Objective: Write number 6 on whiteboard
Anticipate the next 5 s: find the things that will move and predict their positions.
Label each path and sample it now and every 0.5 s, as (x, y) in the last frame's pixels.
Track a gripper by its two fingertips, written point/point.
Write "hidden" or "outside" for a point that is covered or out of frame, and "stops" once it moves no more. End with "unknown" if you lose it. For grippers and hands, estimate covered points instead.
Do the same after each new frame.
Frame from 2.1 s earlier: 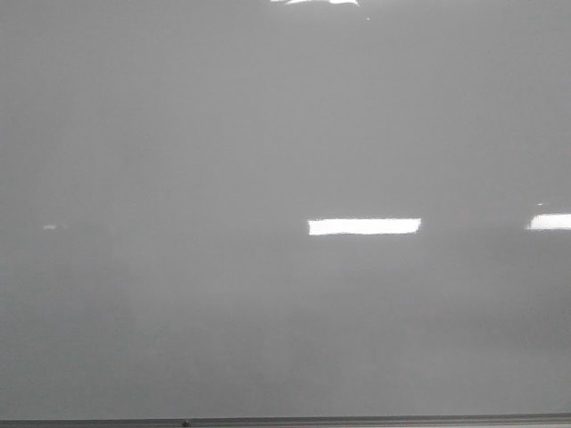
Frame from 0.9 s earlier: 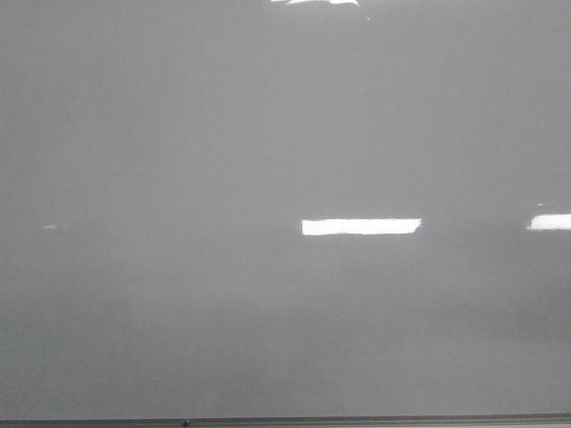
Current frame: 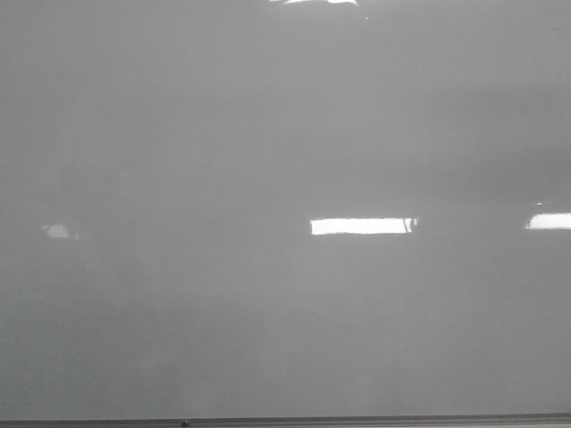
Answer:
white marker with black tip and taped pad: hidden hidden hidden hidden hidden hidden hidden hidden (308, 62) (319, 49) (376, 52)
left gripper: outside outside outside outside outside outside outside outside (278, 119)/(300, 90) (290, 106)/(313, 76) (297, 97)/(319, 64)
right gripper: outside outside outside outside outside outside outside outside (391, 37)/(375, 21) (377, 44)/(365, 30) (382, 40)/(369, 29)

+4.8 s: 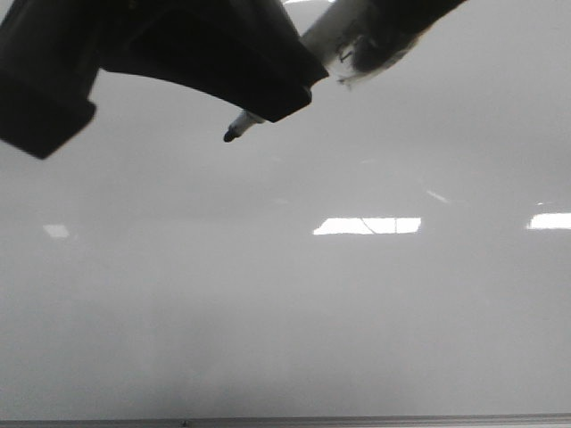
white marker with black tip and taped pad: (322, 48) (451, 57) (487, 63) (383, 66) (280, 68) (214, 160) (219, 161) (197, 126) (218, 122) (181, 91) (180, 72)
left gripper: (293, 107)/(315, 76) (304, 82)/(326, 47) (310, 68)/(332, 30) outside outside outside outside outside (71, 76)/(79, 31) (161, 166)/(180, 123) (168, 150)/(187, 108)
right gripper: (382, 40)/(369, 29) outside outside outside (256, 52)/(266, 66) (230, 141)/(240, 156) (232, 141)/(245, 154) (219, 89)/(236, 104) (264, 56)/(285, 77) (249, 24)/(267, 47) (243, 14)/(259, 34)

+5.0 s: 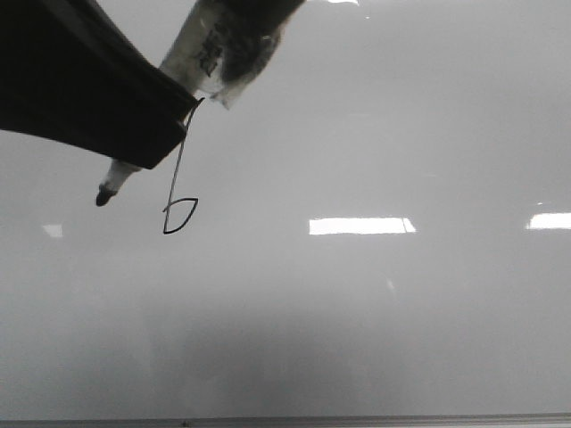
left gripper: (168, 149)/(187, 107) (165, 135)/(183, 95) outside outside outside outside outside outside outside outside outside
right gripper: (243, 13)/(259, 34) outside (553, 22)/(569, 52) outside outside outside outside outside outside outside outside

